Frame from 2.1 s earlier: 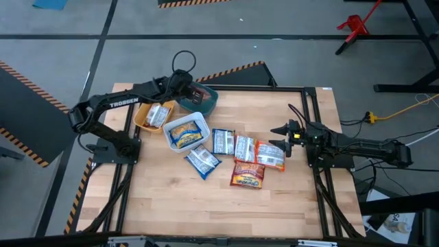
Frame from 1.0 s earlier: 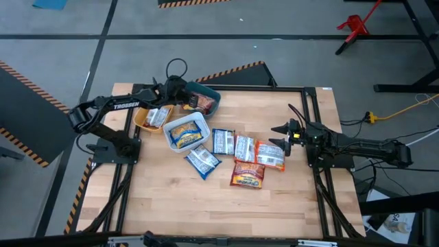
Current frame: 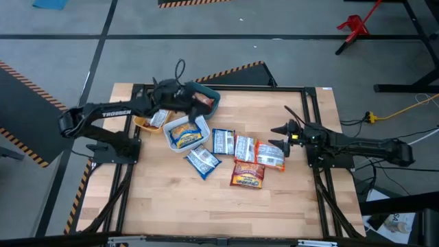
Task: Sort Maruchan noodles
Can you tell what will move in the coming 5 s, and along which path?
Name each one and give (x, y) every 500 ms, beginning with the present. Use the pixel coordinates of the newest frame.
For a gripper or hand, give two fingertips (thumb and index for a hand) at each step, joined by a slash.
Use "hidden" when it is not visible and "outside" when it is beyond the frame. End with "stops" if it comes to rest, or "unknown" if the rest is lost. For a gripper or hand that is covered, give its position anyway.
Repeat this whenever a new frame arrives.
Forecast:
blue noodle packet: (203, 161) (203, 161) (203, 161) (203, 161) (203, 161) (203, 161) (203, 162) (203, 162) (204, 163) (213, 164) (213, 160)
robot's left gripper: (212, 109)/(213, 112) (224, 134)/(225, 139) (242, 143)/(242, 149) (234, 150)/(234, 155) (219, 161)/(218, 169) (220, 159)/(218, 169) (216, 158)/(215, 169) (215, 161)/(215, 169) (213, 164)/(213, 165) (225, 169)/(225, 169) (232, 148)/(232, 149)

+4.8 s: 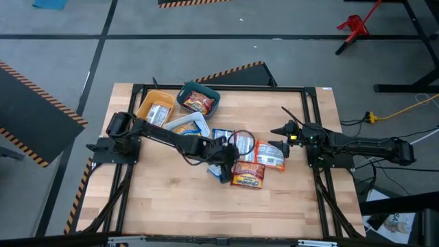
blue noodle packet: (218, 165) (206, 153) (195, 141) (185, 132) stops
robot's left gripper: (235, 161)/(235, 161) (217, 129)/(217, 130) (197, 112)/(197, 112) (187, 119)/(187, 119) (190, 121)/(191, 121) (194, 119)/(198, 121) (223, 123)/(226, 128) (221, 148)/(224, 155) (214, 147)/(219, 155) stops

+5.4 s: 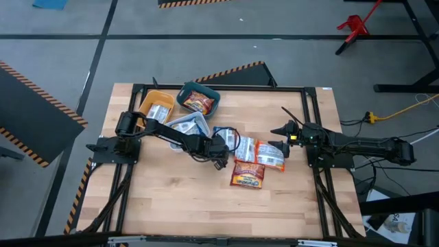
blue noodle packet: (224, 139) (225, 143) (226, 151) (230, 145) (204, 121) (187, 120) (193, 127) (192, 128) (192, 126) (191, 125) (186, 125)
hand on the left: outside (69, 133)/(75, 138) (98, 39)/(102, 45) (117, 2)/(121, 6) outside outside outside outside outside outside outside
robot's left gripper: (216, 149)/(218, 152) (222, 157)/(222, 157) (230, 163)/(230, 163) (232, 154)/(232, 154) (213, 130)/(213, 130) (192, 121)/(192, 121) (195, 126)/(195, 126) (192, 125)/(192, 125) (191, 120)/(191, 120) (193, 125)/(193, 125) (187, 128)/(187, 128)

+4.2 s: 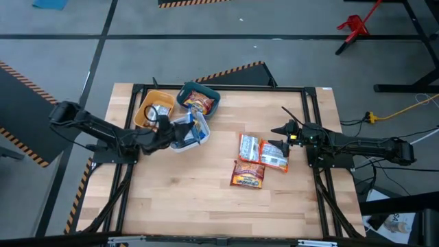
blue noodle packet: (194, 126) (189, 125) (184, 125) (181, 125) (190, 126) (195, 127) (198, 127) (200, 127) (199, 131) (198, 136) (197, 136)
robot's left gripper: (195, 123)/(195, 123) (190, 126)/(190, 126) (184, 127)/(184, 127) (186, 129)/(186, 129) (193, 130)/(193, 130) (195, 131)/(197, 132) (200, 131)/(203, 135) (199, 129)/(202, 134) (204, 126)/(206, 131) (196, 129)/(198, 134) (187, 120)/(190, 125)

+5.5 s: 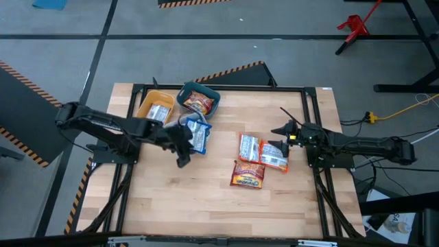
blue noodle packet: (197, 136) (196, 134) (197, 134) (196, 134) (196, 134) (195, 133) (194, 130) stops
robot's left gripper: (194, 148)/(195, 153) (203, 154)/(205, 159) (193, 151)/(196, 155) (187, 142)/(190, 146) (185, 137)/(188, 140) (195, 154)/(197, 158) (186, 145)/(188, 149) (182, 134)/(185, 138) (191, 136)/(194, 140) (200, 158)/(201, 162) (190, 151)/(192, 155)

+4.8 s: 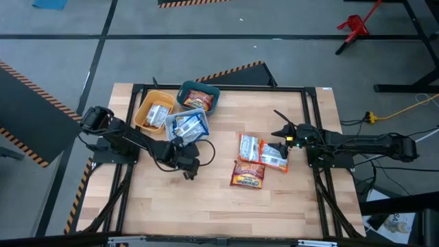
blue noodle packet: (192, 128) (191, 125) (191, 122) (192, 119) (192, 119) (191, 121) (189, 123) (189, 126) stops
robot's left gripper: (191, 155)/(193, 159) (190, 145)/(192, 149) (184, 135)/(186, 139) (183, 122)/(186, 126) (187, 126)/(190, 130) (207, 106)/(210, 110) (198, 111)/(201, 114) (197, 116)/(200, 119) (193, 92)/(197, 95) (187, 70)/(191, 72) (209, 60)/(212, 63)

